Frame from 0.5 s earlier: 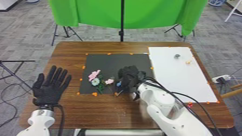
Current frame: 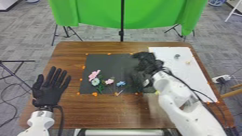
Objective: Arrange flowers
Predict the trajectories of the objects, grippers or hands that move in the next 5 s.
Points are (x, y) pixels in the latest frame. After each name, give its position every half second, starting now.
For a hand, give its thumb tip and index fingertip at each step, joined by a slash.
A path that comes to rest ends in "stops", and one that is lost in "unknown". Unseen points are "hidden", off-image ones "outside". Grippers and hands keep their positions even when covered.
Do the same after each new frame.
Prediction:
small peach flower: (188, 62) hidden hidden hidden hidden hidden (138, 77) (137, 78) stops
right hand: (136, 68)/(133, 57) (157, 66)/(156, 58) (178, 65)/(179, 60) (173, 62)/(173, 58) (152, 62)/(150, 58) (141, 71)/(138, 68) (142, 73)/(140, 69) (155, 58)/(156, 49) (169, 58)/(171, 50) (173, 62)/(173, 58) (164, 72)/(163, 69)

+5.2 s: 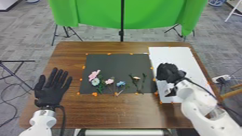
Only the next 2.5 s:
left hand: (42, 76)/(55, 68) (38, 74)/(51, 66) (33, 72)/(46, 64) (28, 70)/(42, 62) (18, 62)/(34, 53) (12, 58)/(29, 48)
right hand: (159, 79)/(158, 76) (159, 70)/(156, 64) (159, 62)/(153, 53) (159, 54)/(151, 42) (178, 48)/(160, 30) (190, 44)/(166, 22)

